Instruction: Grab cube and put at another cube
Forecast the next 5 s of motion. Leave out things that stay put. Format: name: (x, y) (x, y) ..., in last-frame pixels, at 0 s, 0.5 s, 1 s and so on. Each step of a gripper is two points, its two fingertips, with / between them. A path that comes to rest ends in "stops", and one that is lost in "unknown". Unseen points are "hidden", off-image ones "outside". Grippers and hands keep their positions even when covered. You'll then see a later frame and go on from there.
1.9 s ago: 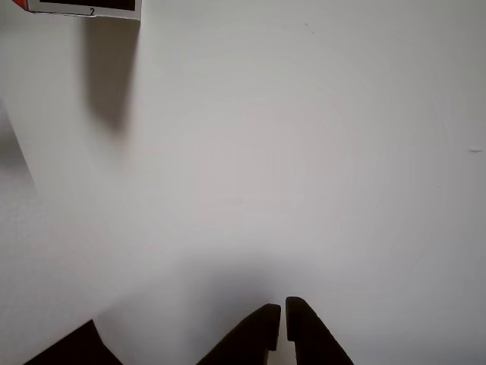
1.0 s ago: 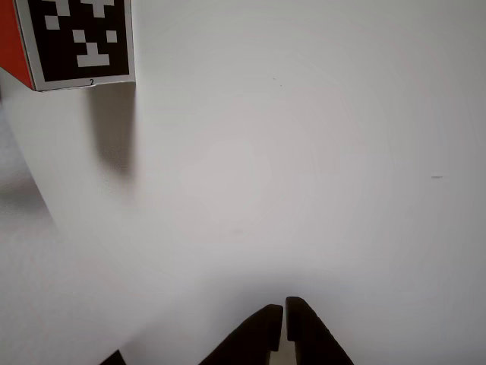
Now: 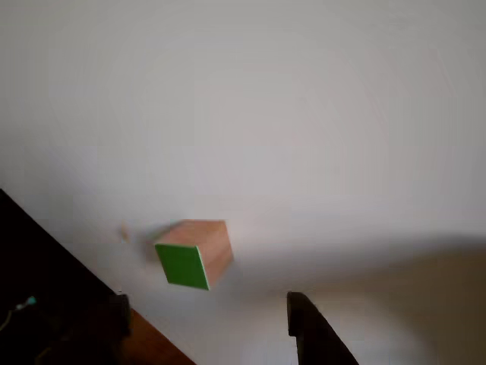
wooden cube with green top: (194, 253) (172, 260) (149, 267) (157, 265) (196, 260) (195, 283) (194, 307) (208, 318) stops
black two-finger gripper: (121, 296)/(294, 293) (102, 300)/(294, 292) (82, 303)/(294, 292) (72, 304)/(294, 292) (67, 305)/(295, 290) (67, 306)/(294, 292) (91, 304)/(295, 292) (121, 301)/(296, 292) stops

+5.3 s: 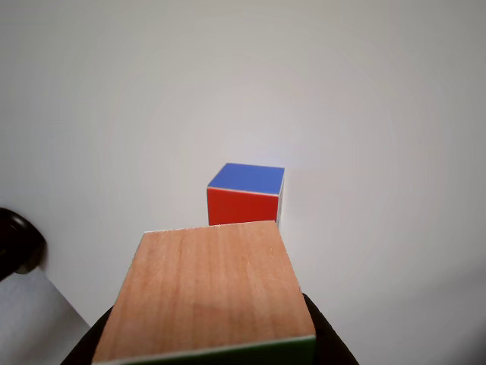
wooden cube with green top: (208, 318) (208, 318) (208, 318) (207, 318) (207, 305) (226, 247) (256, 163) (289, 80) (312, 26) (214, 12) (64, 5)
black two-finger gripper: (121, 301)/(296, 292) (121, 301)/(296, 292) (121, 301)/(296, 292) (121, 301)/(296, 292) (113, 299)/(295, 292) (107, 298)/(294, 292) (104, 299)/(294, 292) (103, 299)/(293, 293) (166, 299)/(291, 297) (253, 303)/(290, 300) (275, 306)/(291, 298)

